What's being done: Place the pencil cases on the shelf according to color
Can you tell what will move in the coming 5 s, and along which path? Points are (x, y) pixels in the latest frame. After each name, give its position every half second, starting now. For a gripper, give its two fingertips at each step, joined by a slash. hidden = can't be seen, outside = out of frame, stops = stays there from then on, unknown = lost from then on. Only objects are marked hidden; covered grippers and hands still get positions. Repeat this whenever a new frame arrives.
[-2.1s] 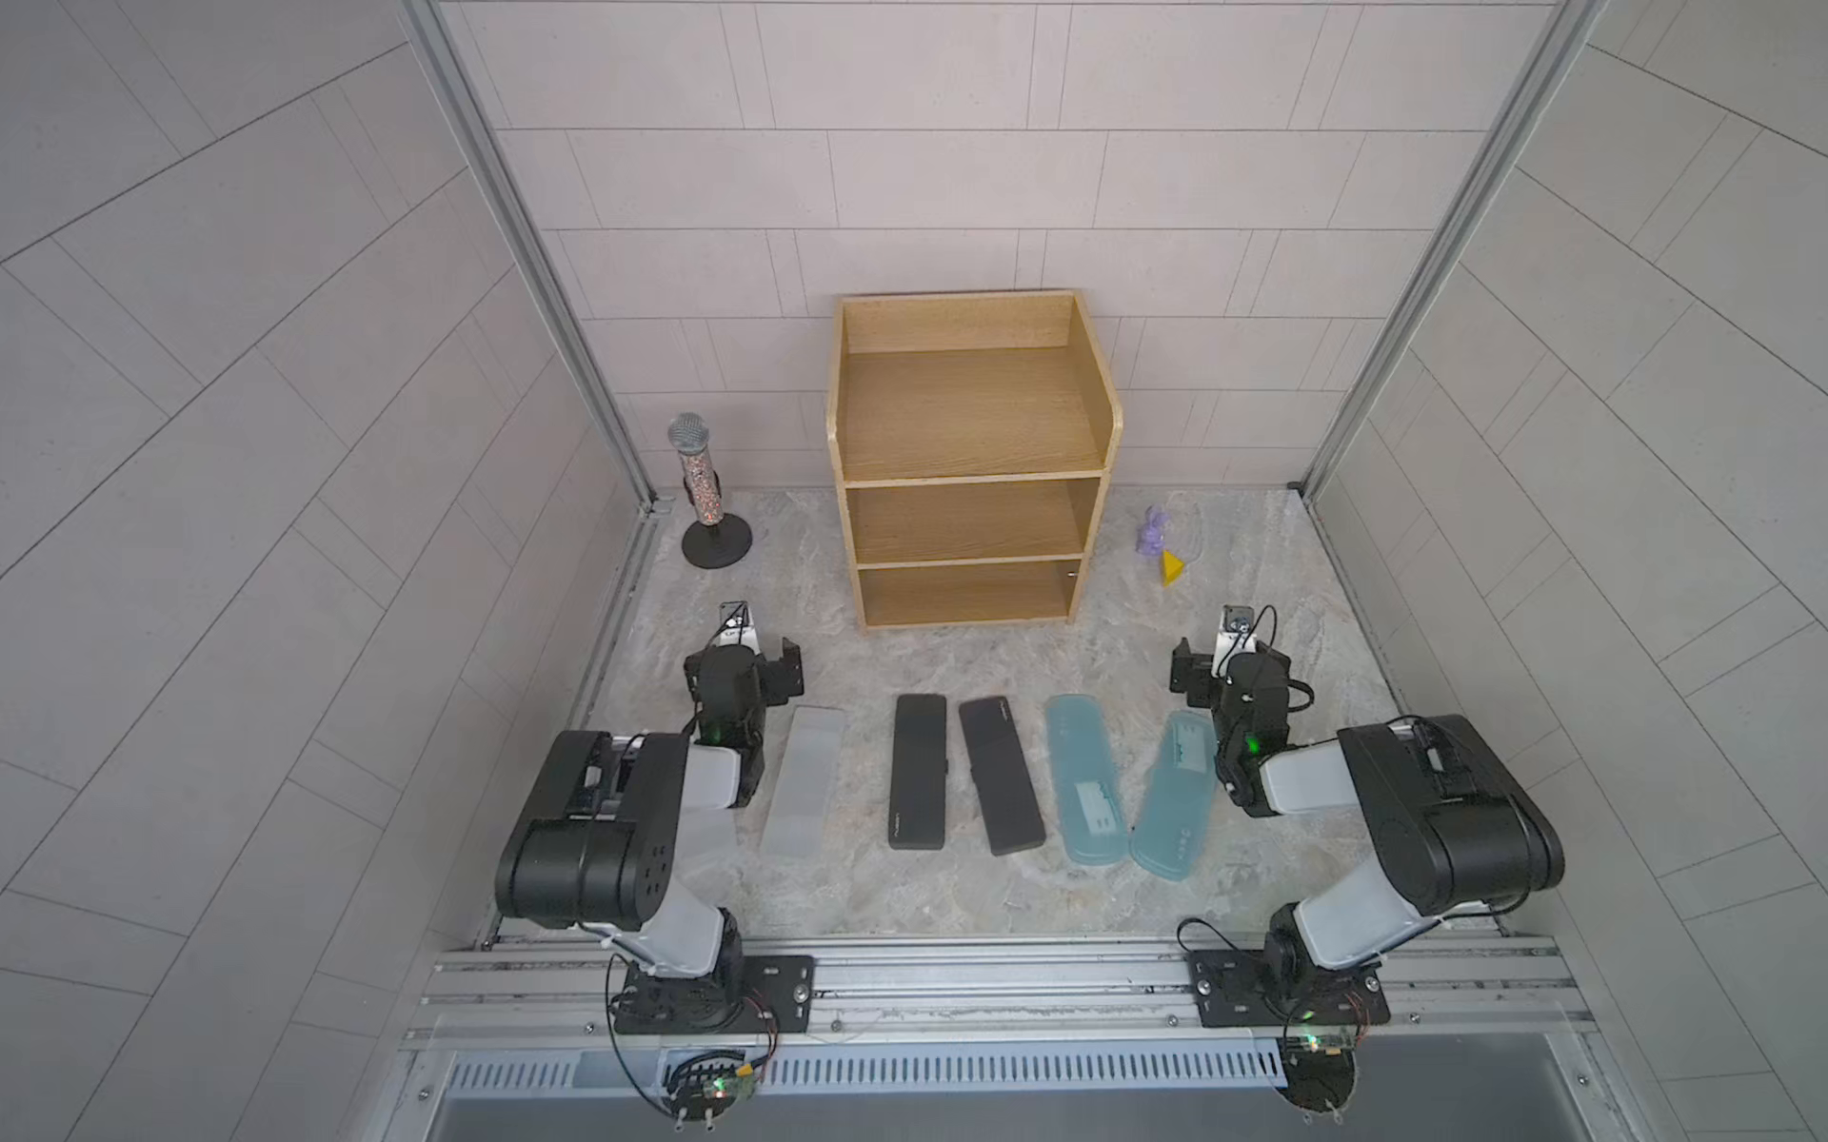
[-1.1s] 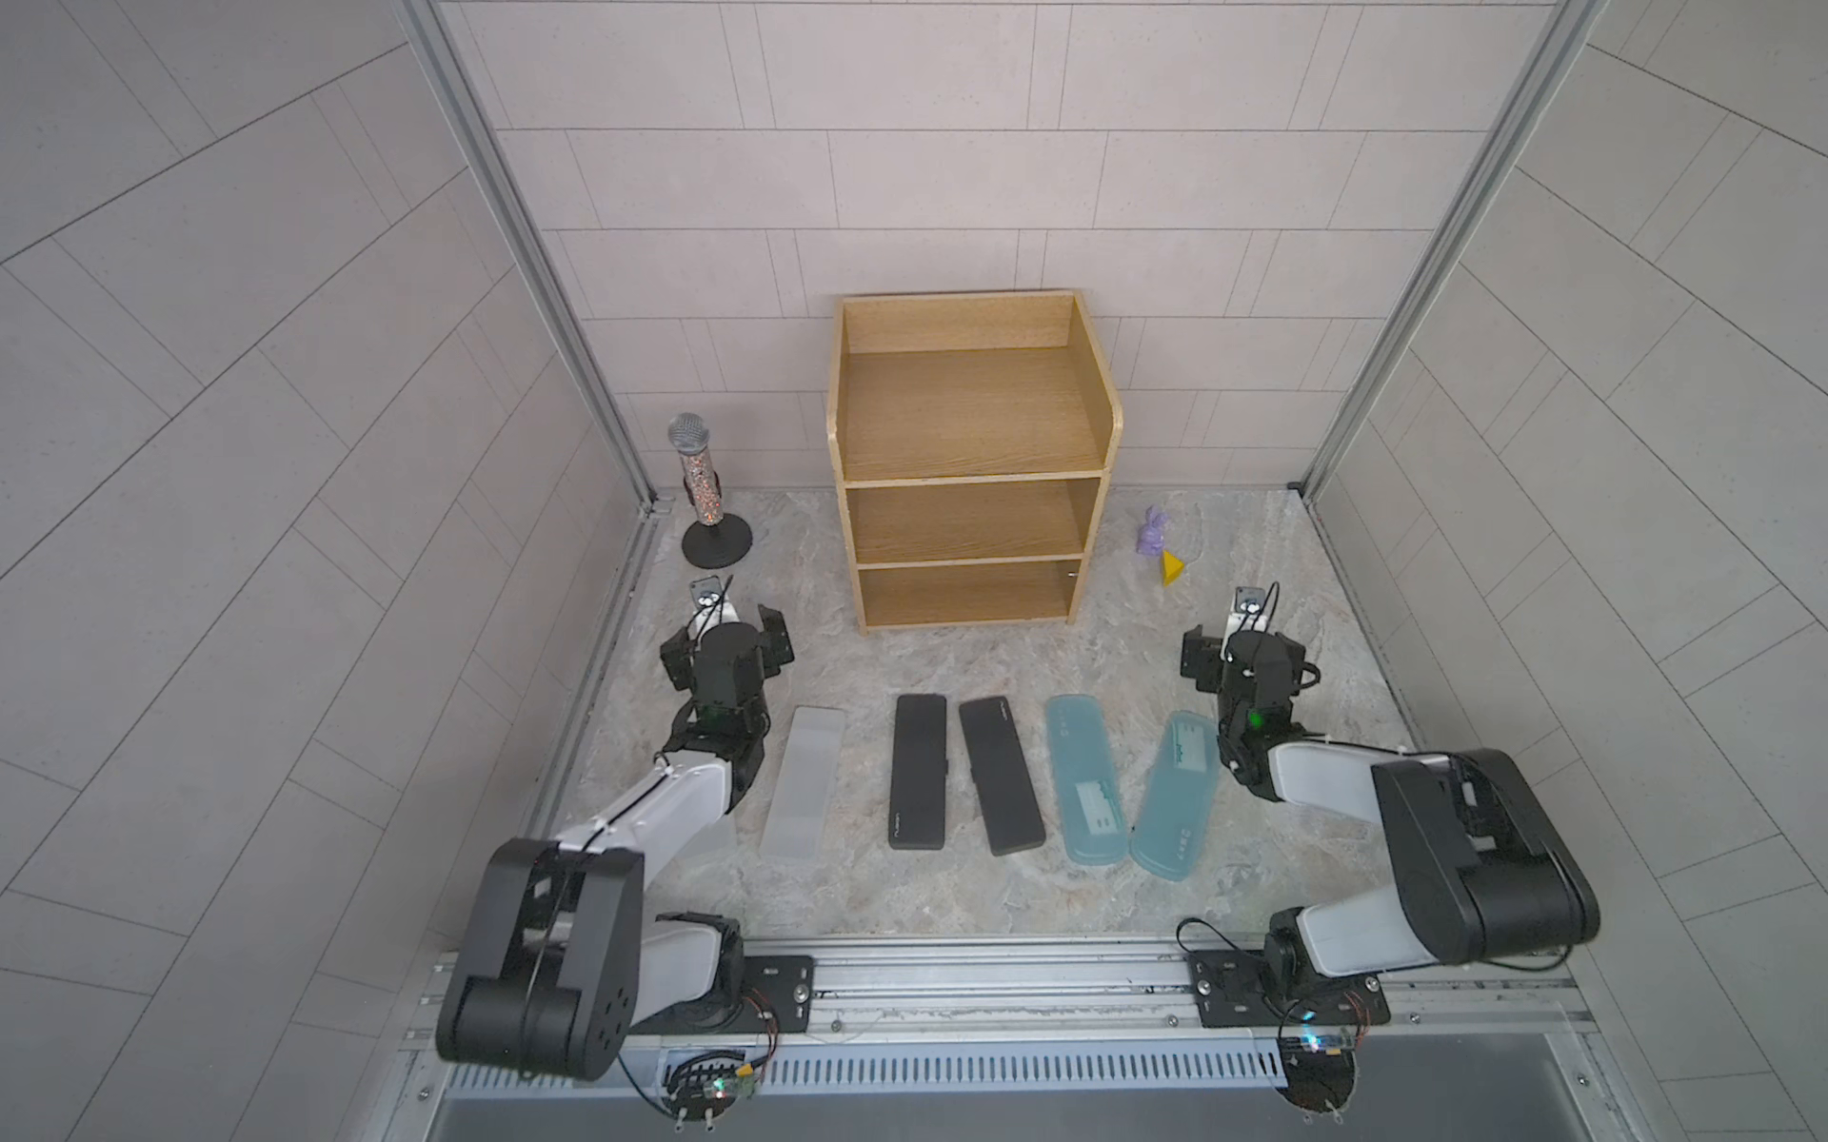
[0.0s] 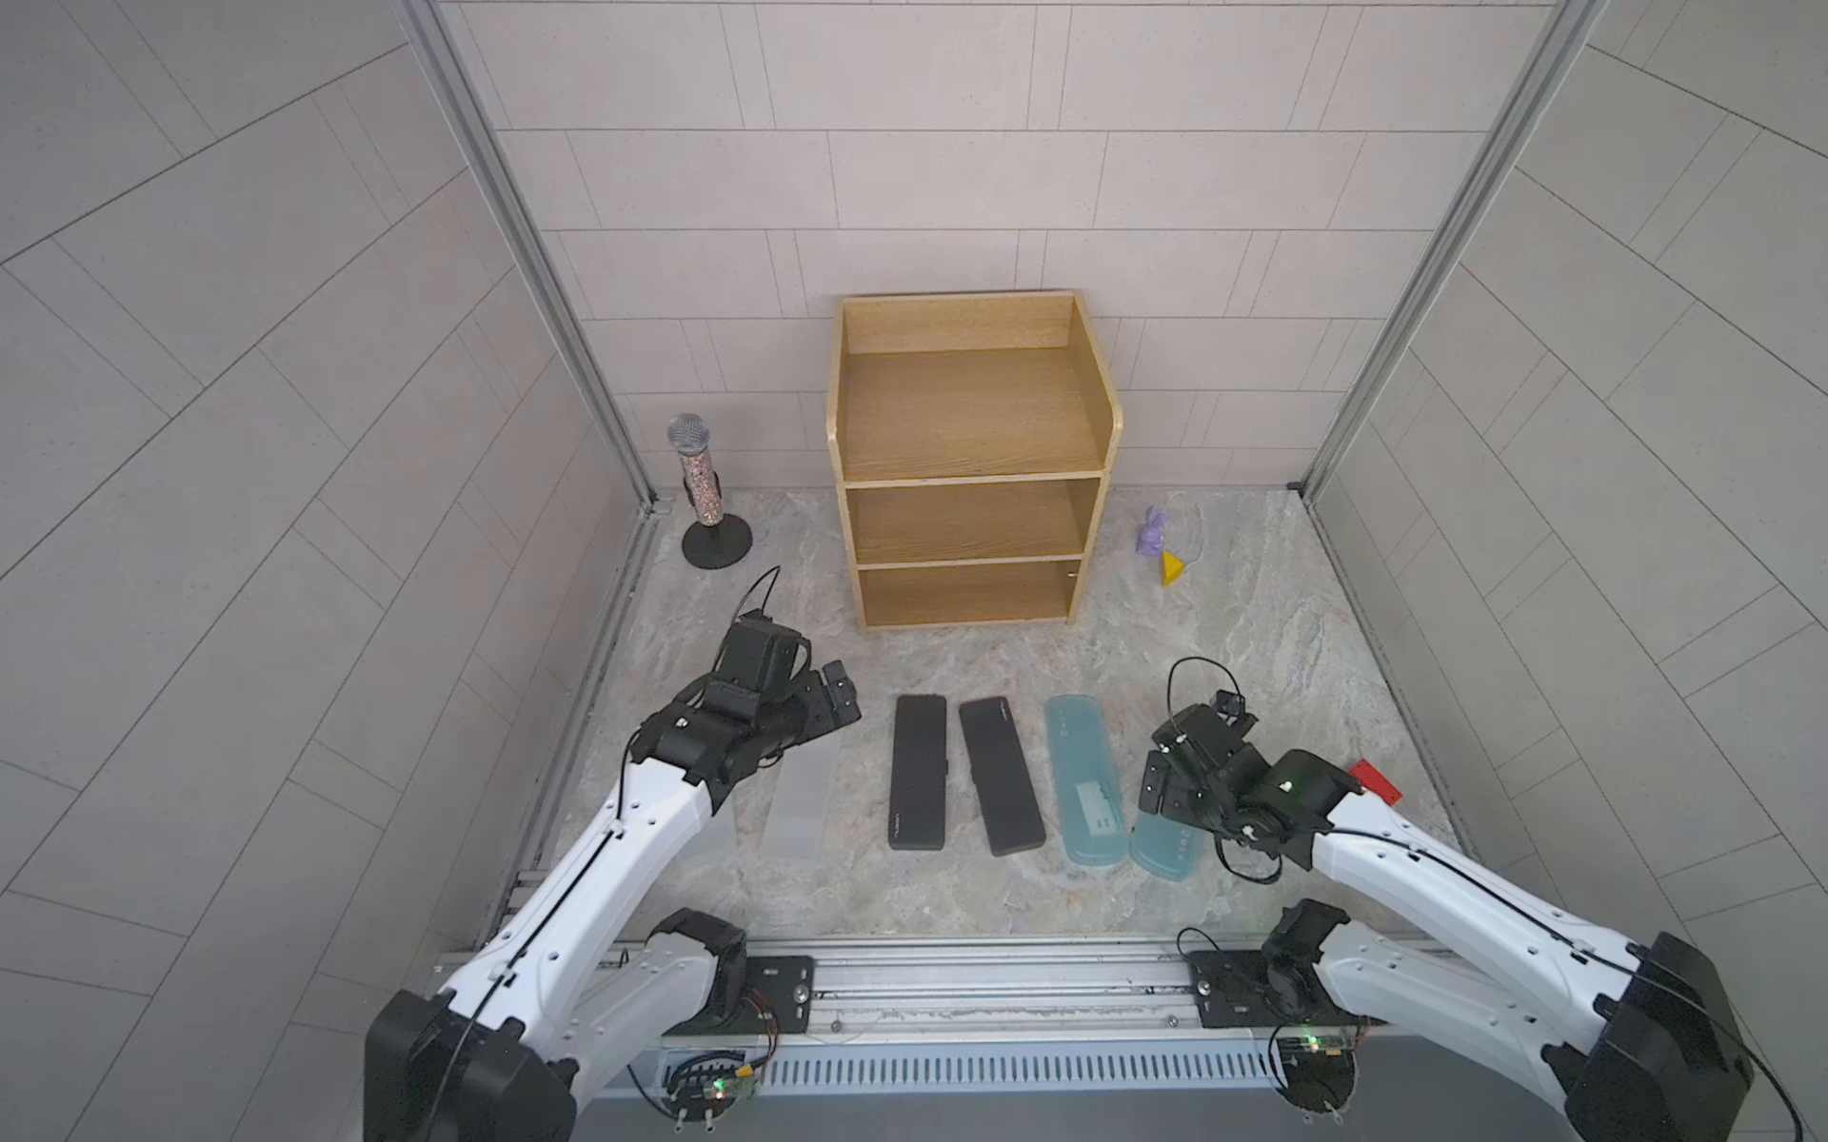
teal pencil case: (1177, 794) (1177, 794) (1177, 794) (1169, 794) (1166, 791) (1165, 773) (1154, 735) (1079, 653) (1053, 523) (1038, 429) (1046, 409)
left gripper: (777, 642)/(805, 654) (783, 645)/(814, 657) (783, 645)/(814, 657) (785, 645)/(817, 657) (785, 643)/(817, 654) (787, 639)/(818, 651) (787, 628)/(819, 639) (782, 589)/(813, 598) (796, 553)/(827, 562) stops
right gripper: (1174, 739)/(1205, 734) (1151, 762)/(1194, 762) (1145, 771)/(1194, 771) (1135, 782)/(1191, 790) (1137, 790)/(1191, 796) (1137, 776)/(1192, 780) (1127, 743)/(1184, 745) (1056, 673)/(1116, 668) (1027, 543)/(1090, 537) (1009, 449)/(1070, 446) (1017, 431)/(1077, 429)

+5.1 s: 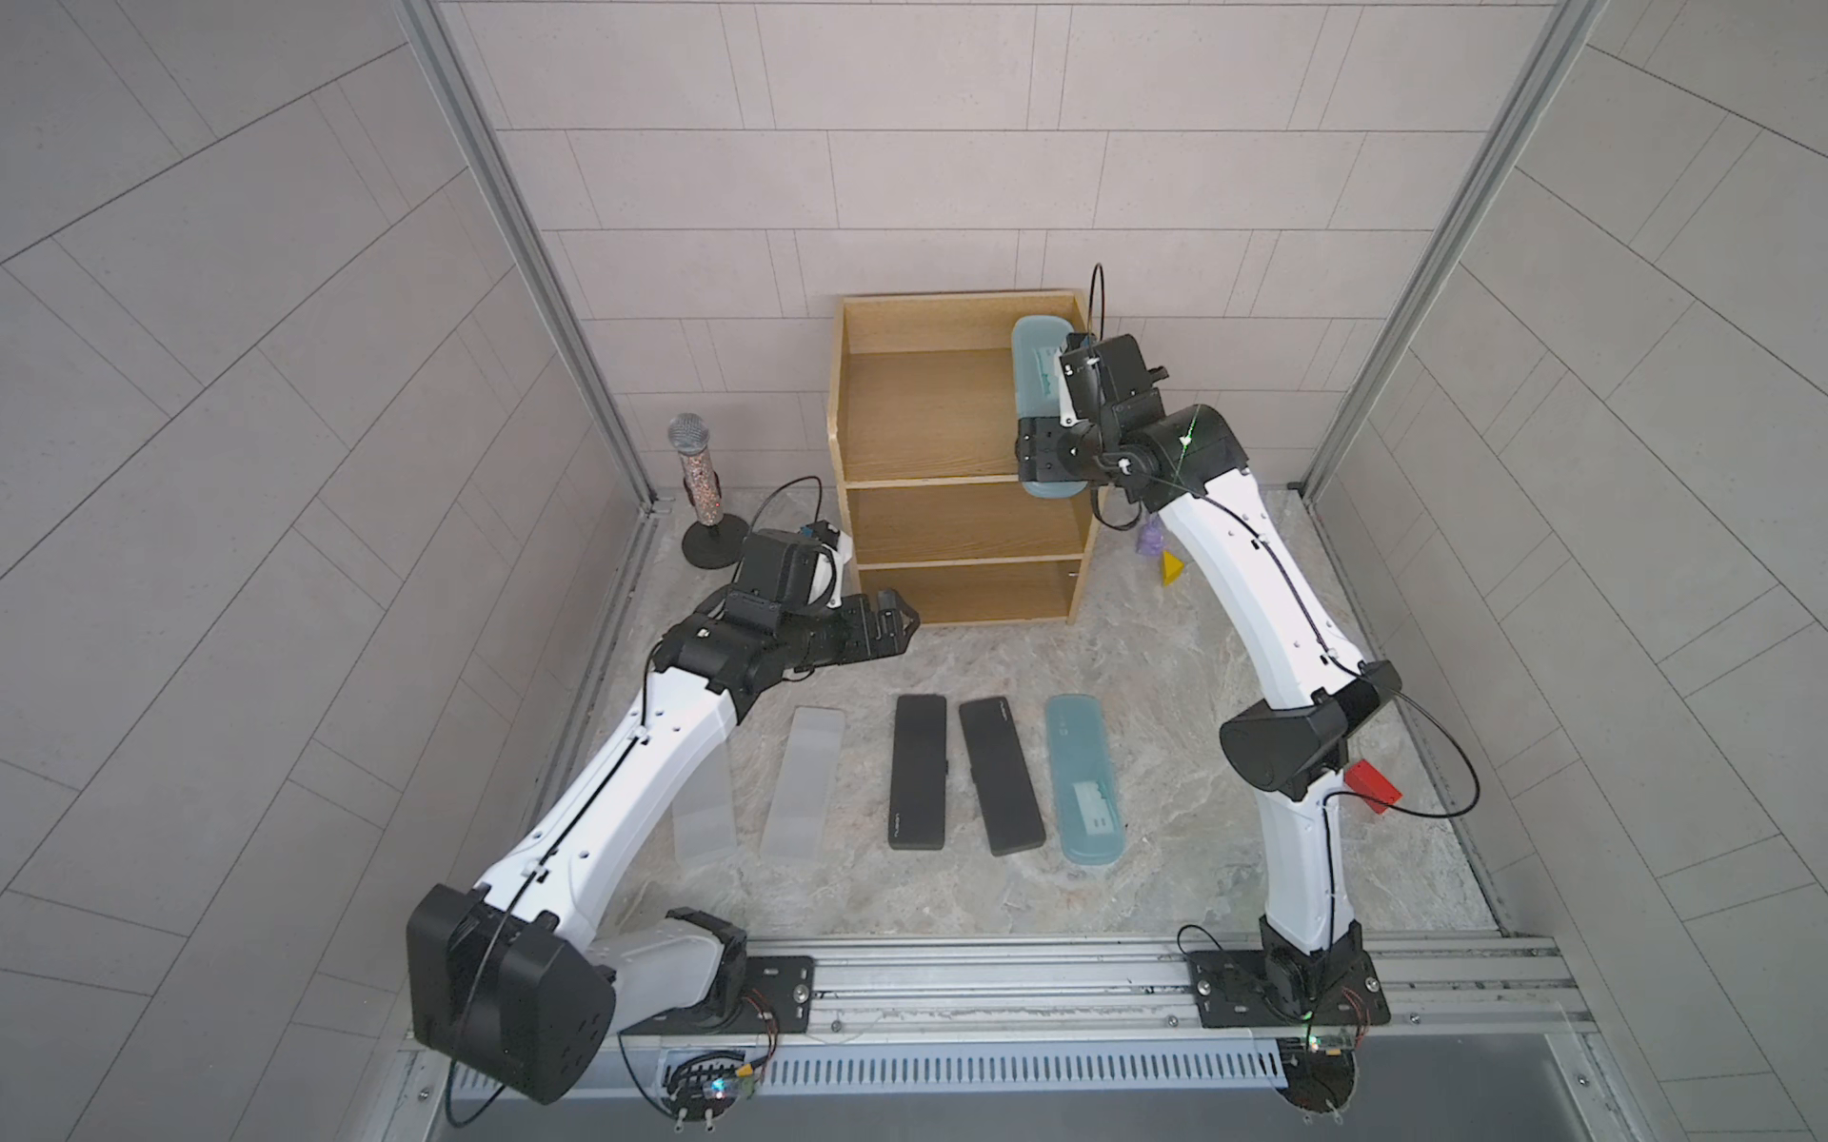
teal pencil case: (1083, 777) (1083, 777) (1083, 777) (1083, 777) (1083, 777) (1083, 777) (1083, 777) (1083, 777) (1083, 777) (1094, 770) (1106, 747)
left gripper: (803, 562)/(834, 571) (803, 562)/(834, 571) (797, 594)/(828, 602) (802, 657)/(833, 667) (815, 685)/(847, 693) (817, 686)/(848, 695) (817, 682)/(848, 691) (817, 682)/(848, 691) (819, 688)/(850, 697) (817, 684)/(849, 693) (814, 663)/(845, 672)
right gripper: (1020, 428)/(1080, 425) (1005, 420)/(1085, 414) (1102, 502)/(1177, 497) (1115, 717)/(1181, 711) (1079, 772)/(1141, 766) (1058, 785)/(1121, 779) (1054, 791)/(1117, 786) (1054, 800)/(1114, 794) (1056, 806)/(1114, 801) (1070, 804)/(1127, 798) (1084, 787)/(1142, 780)

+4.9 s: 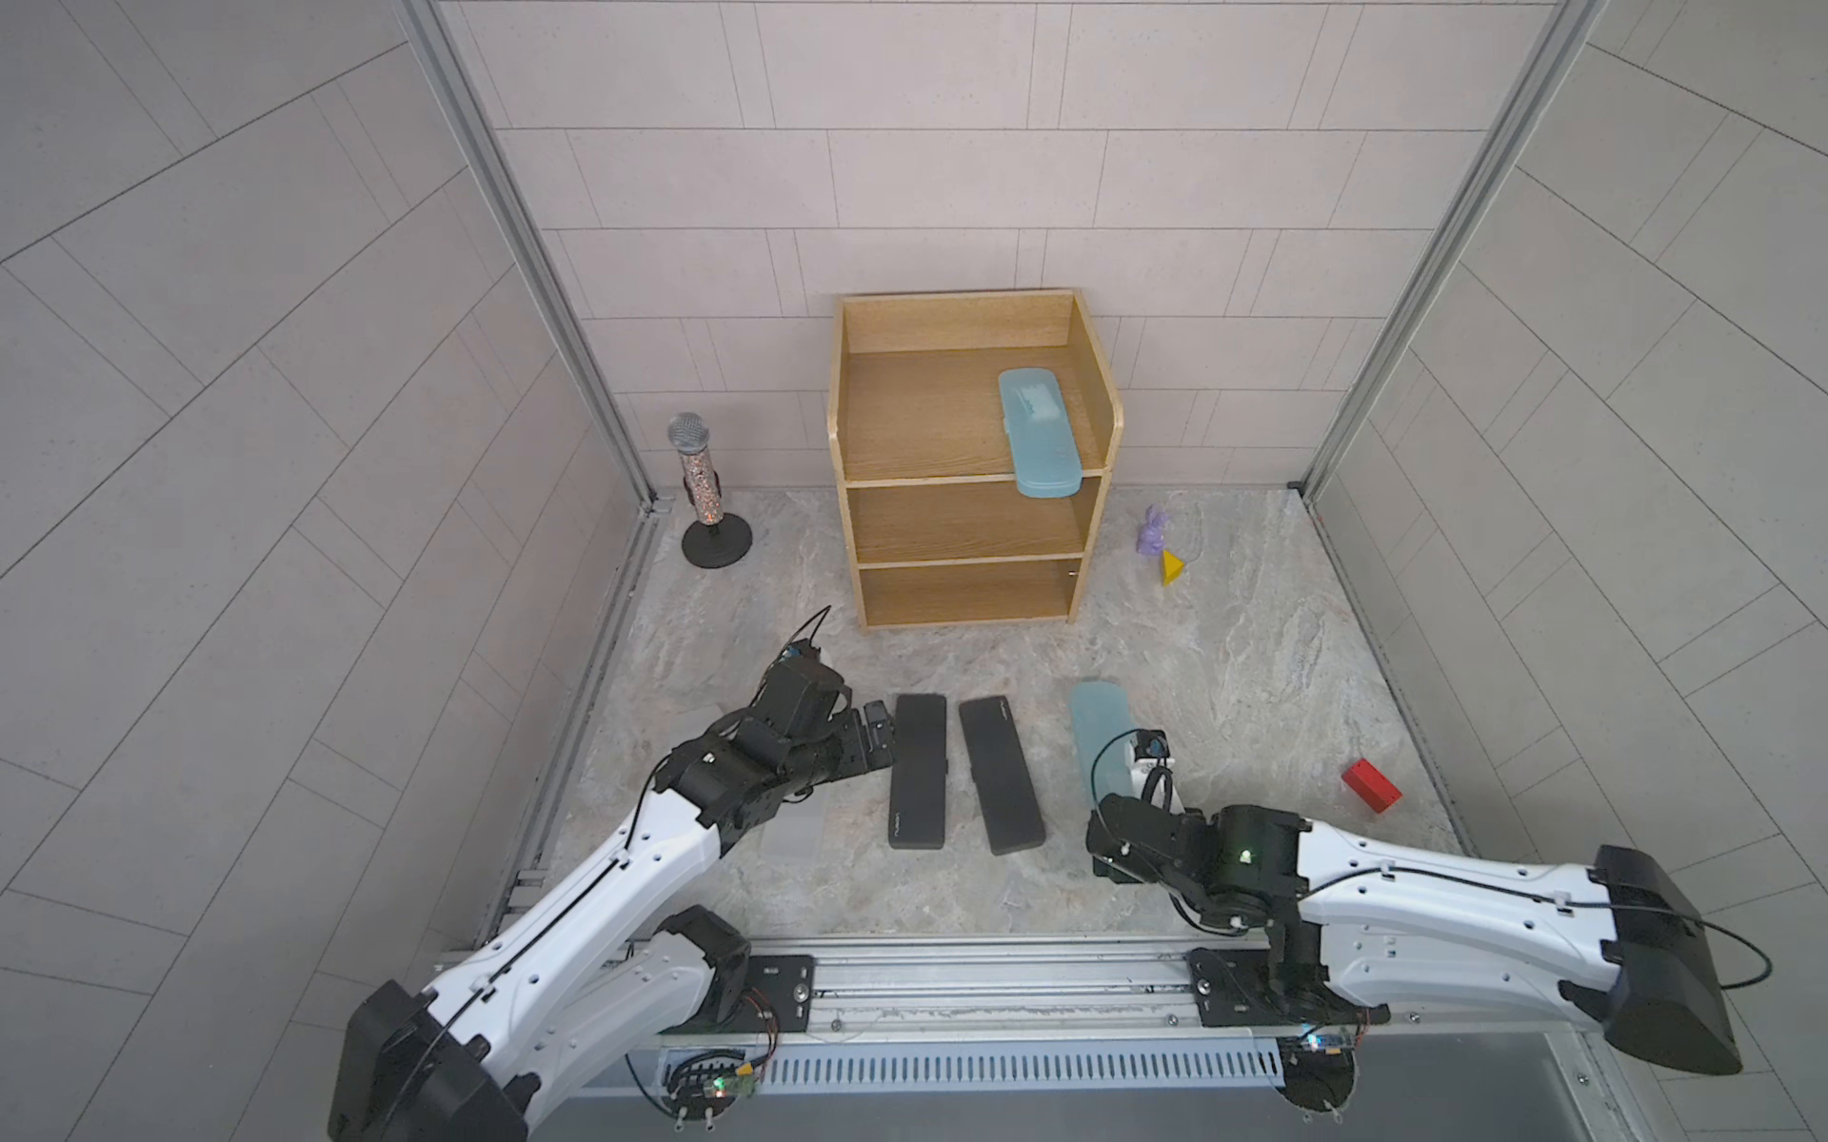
teal pencil case: (1108, 762) (1059, 650) (990, 525) (944, 437) stops
left gripper: (814, 677)/(845, 685) (795, 625)/(826, 634) (772, 593)/(803, 601) (773, 599)/(805, 608) (771, 597)/(803, 605) (771, 597)/(803, 606) (779, 614)/(810, 622) (808, 667)/(839, 675) (816, 691)/(848, 701) (798, 690)/(832, 707) (789, 689)/(823, 707)
right gripper: (1085, 799)/(1142, 794) (1037, 694)/(1100, 684) (969, 568)/(1034, 558) (919, 471)/(978, 465) (923, 447)/(983, 441) (918, 441)/(990, 435) (959, 481)/(1032, 476) (1064, 660)/(1131, 654) (1069, 753)/(1135, 747) (998, 765)/(1061, 757) (973, 777)/(1035, 767)

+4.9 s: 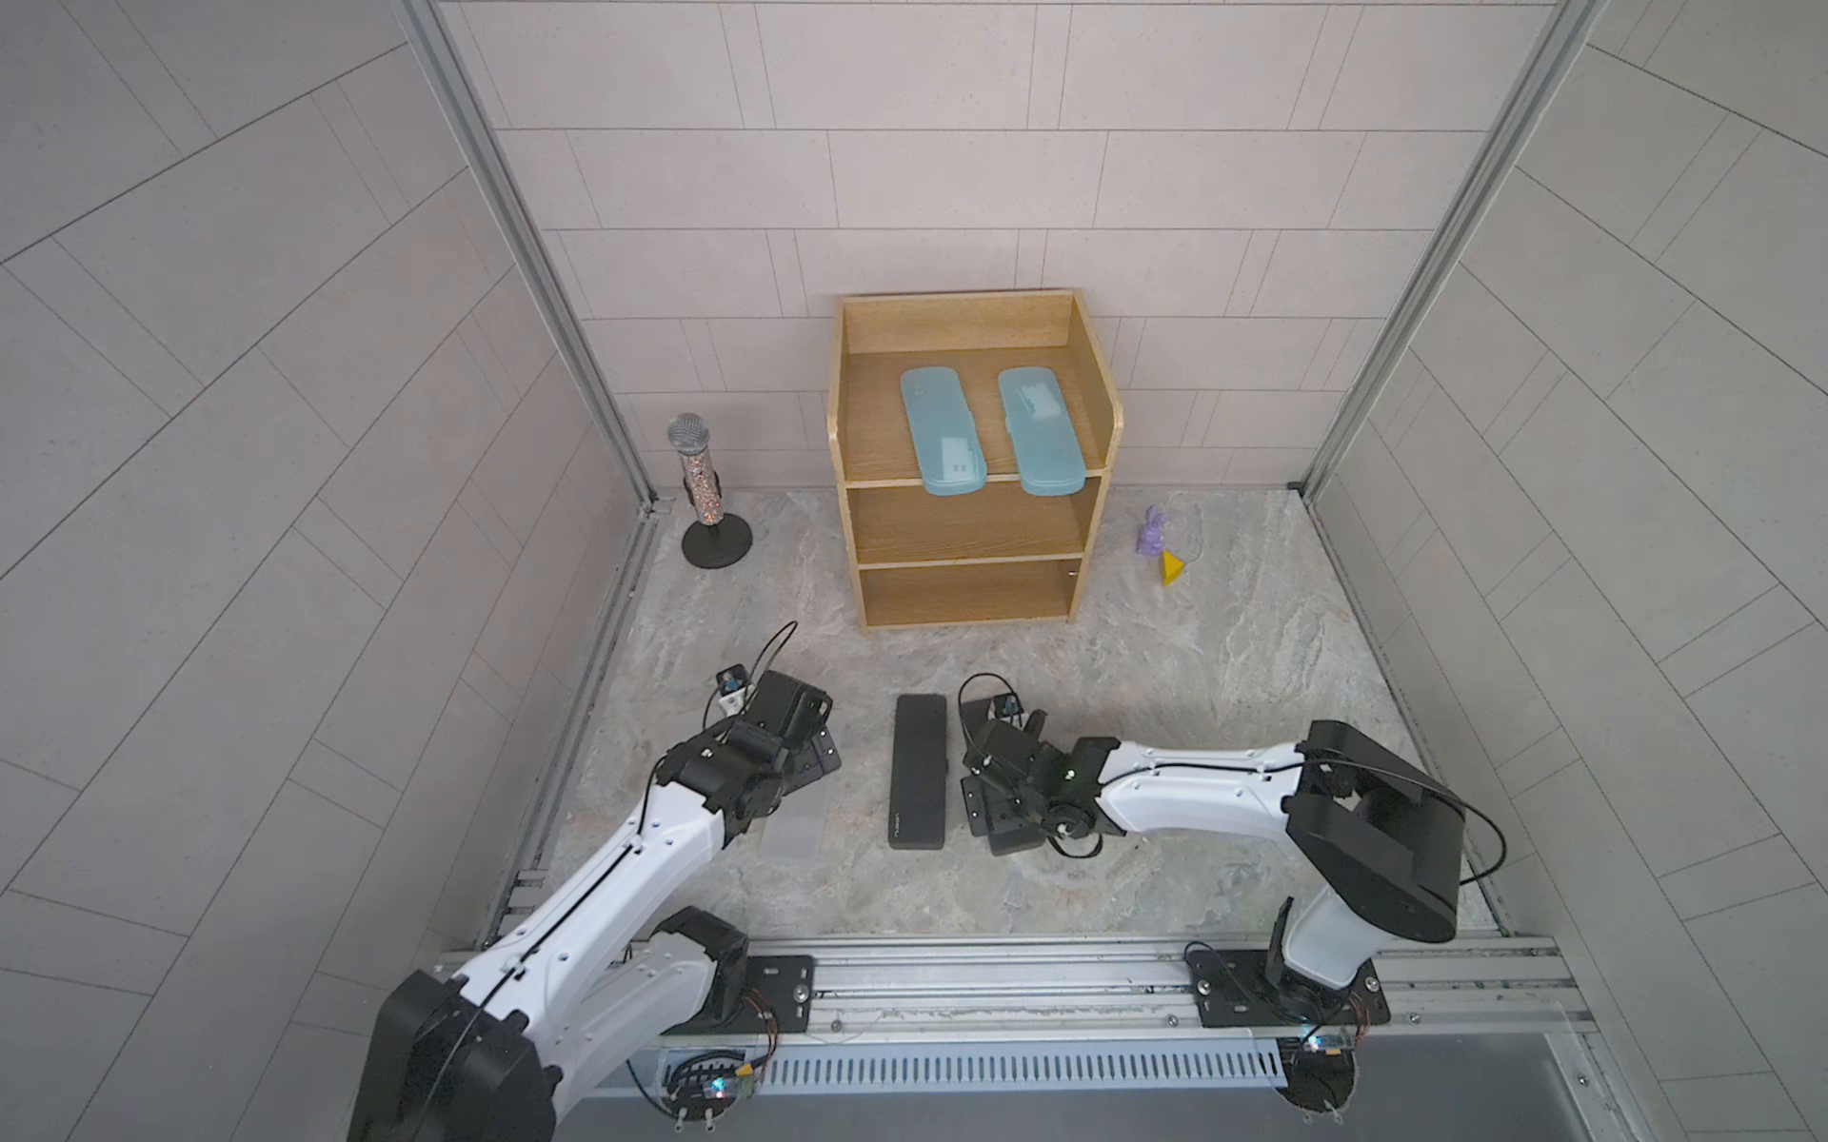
black pencil case: (1000, 774) (1015, 773) (1032, 769) (1040, 768) (1040, 768) (1040, 771) (1054, 645) (1025, 557) (1020, 522) stops
left gripper: (780, 688)/(814, 705) (819, 693)/(853, 711) (828, 692)/(862, 709) (828, 694)/(863, 711) (823, 699)/(857, 714) (817, 699)/(851, 714) (808, 665)/(843, 677) stops
right gripper: (968, 777)/(1034, 768) (992, 783)/(1046, 767) (1026, 799)/(1078, 776) (1034, 797)/(1085, 774) (1025, 797)/(1080, 774) (1023, 797)/(1074, 782) (1031, 679)/(1085, 674) (1002, 591)/(1054, 585) (994, 557)/(1045, 554) (994, 557)/(1047, 550) (1015, 570)/(1070, 562)

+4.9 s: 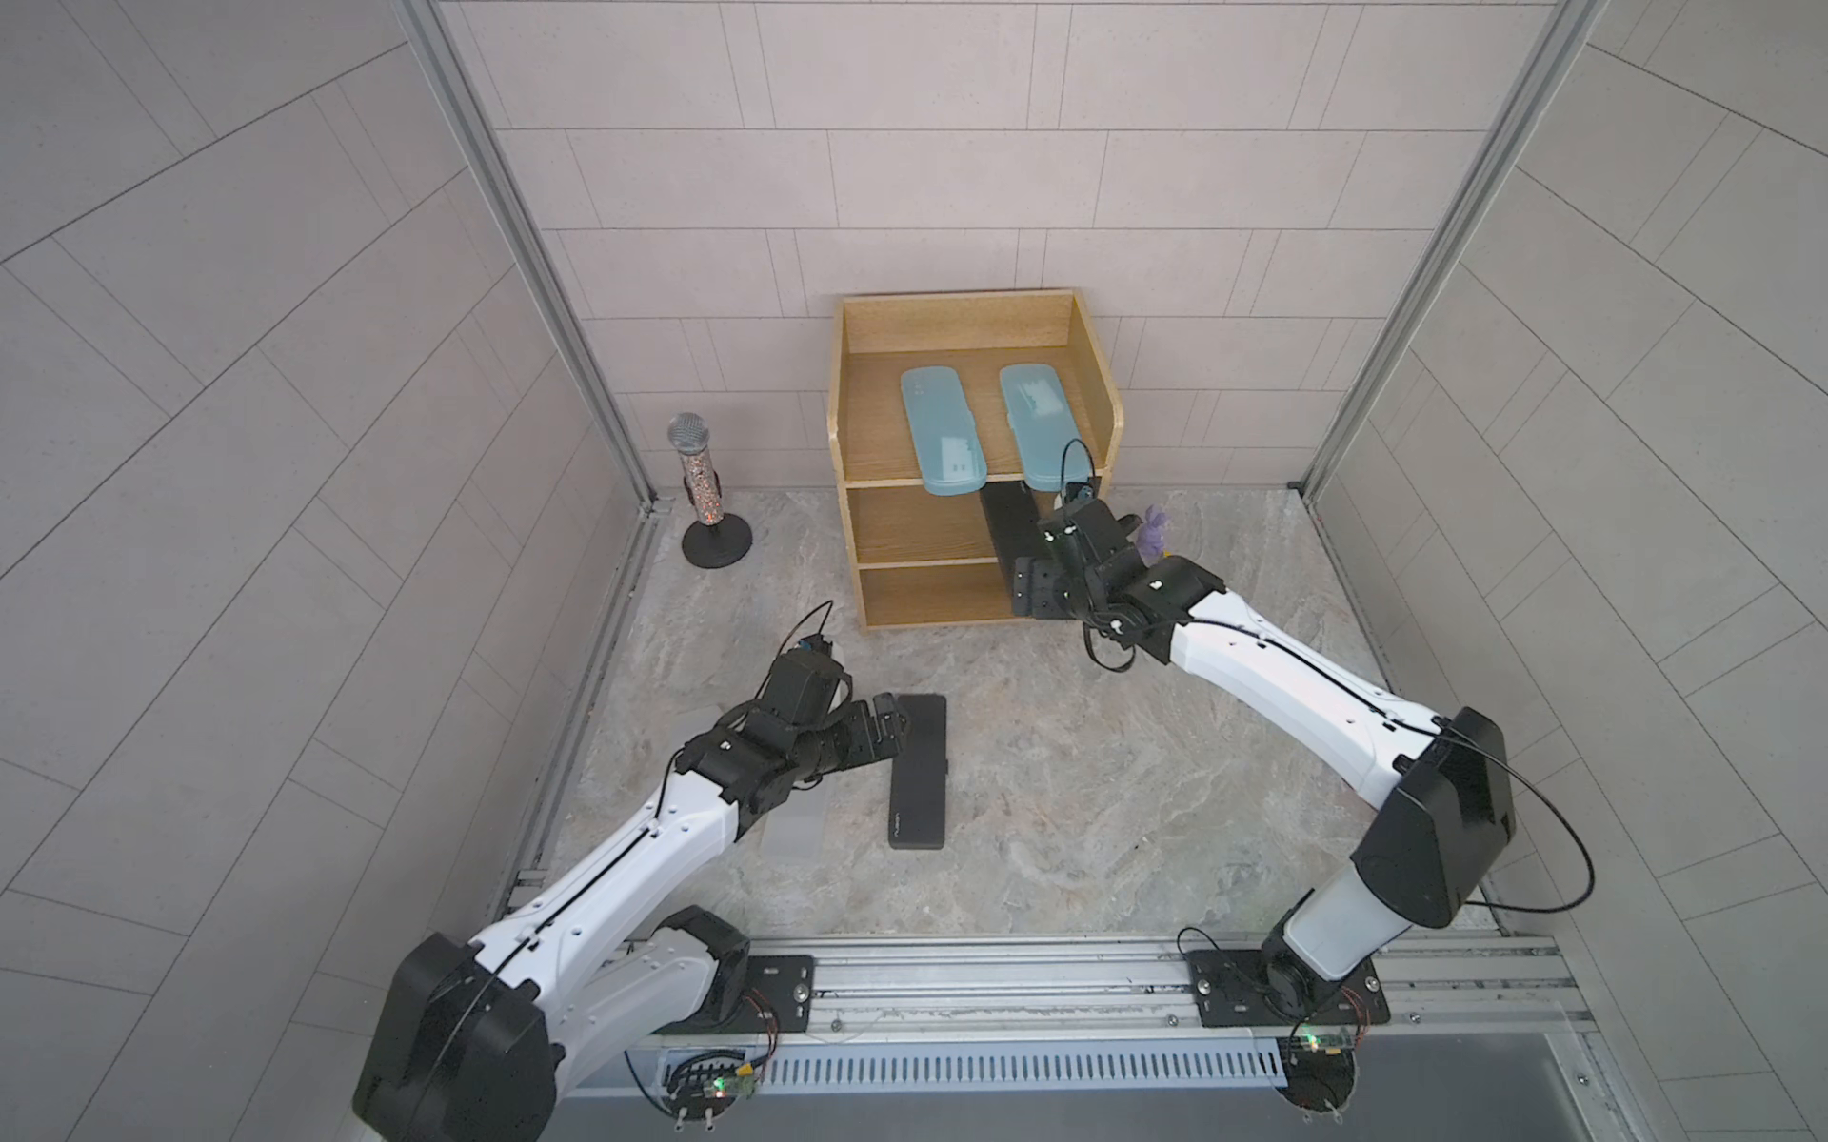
black pencil case: (917, 771) (917, 771) (917, 771) (917, 771) (945, 765) (968, 759) (968, 759) (968, 759) (968, 759) (974, 752) (975, 669)
left gripper: (820, 668)/(851, 679) (825, 673)/(857, 685) (841, 690)/(870, 704) (861, 715)/(887, 732) (916, 734)/(944, 748) (938, 745)/(968, 757) (818, 732)/(851, 748) (785, 730)/(820, 747) stops
right gripper: (1008, 562)/(1068, 554) (1040, 600)/(1079, 594) (1026, 586)/(1050, 583) (1031, 575)/(1054, 572) (1105, 652)/(1132, 649) (1144, 726)/(1178, 723) (1021, 762)/(1071, 754) (957, 786)/(1017, 773) (950, 797)/(1006, 783) (959, 795)/(1013, 781) (958, 715)/(1015, 703)

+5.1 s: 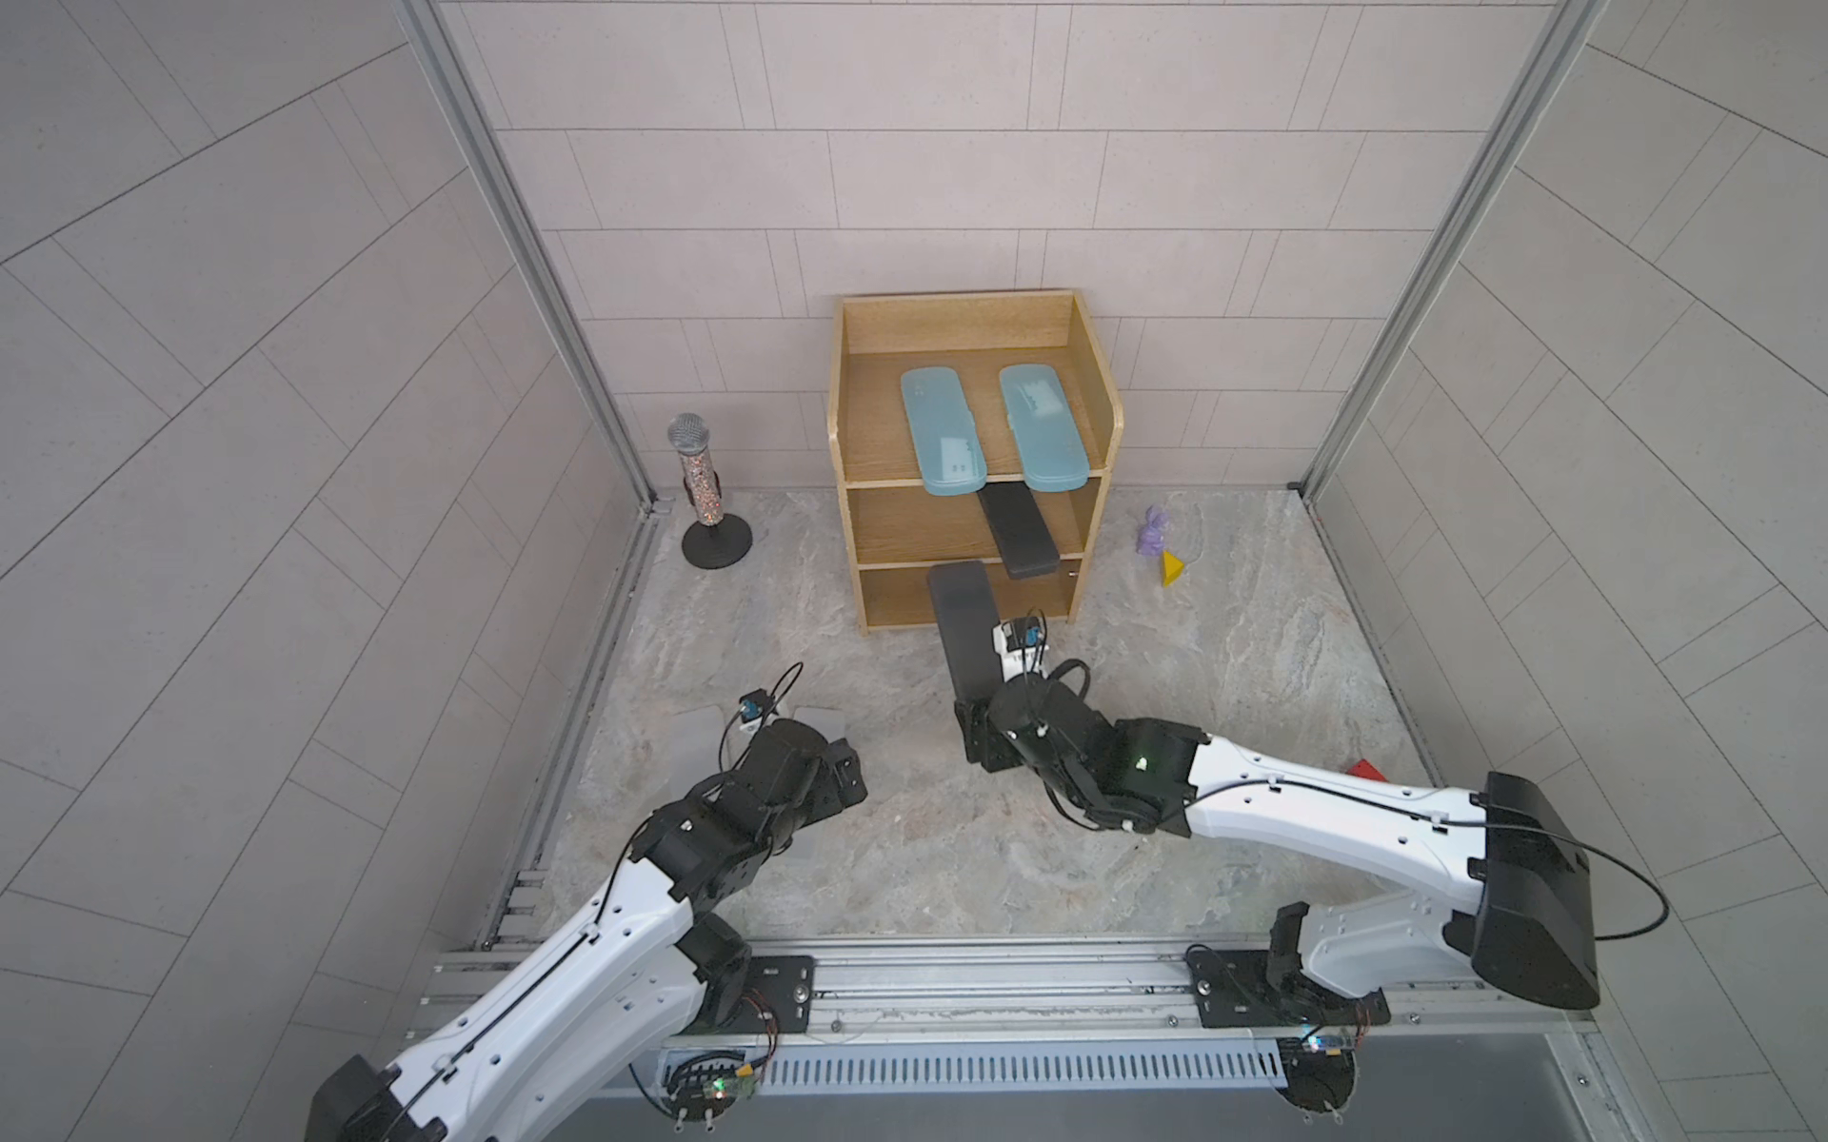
black pencil case: (974, 645) (945, 590) (930, 537) (929, 525) (932, 531) (933, 537) (928, 527) (925, 508) stops
left gripper: (785, 719)/(820, 737) (796, 718)/(830, 733) (803, 714)/(837, 729) (803, 712)/(837, 726) (798, 709)/(832, 723) (778, 700)/(812, 715) (763, 694)/(797, 708) (763, 691)/(797, 705) (760, 691)/(794, 705) (765, 690)/(799, 704) (785, 685)/(817, 699)
right gripper: (957, 691)/(1014, 679) (925, 625)/(978, 617) (908, 570)/(959, 565) (902, 561)/(960, 554) (913, 577)/(973, 568) (939, 601)/(982, 594) (928, 587)/(951, 581) (925, 568)/(948, 562) (945, 586)/(968, 581) (988, 562)/(1011, 557) (974, 494)/(997, 488)

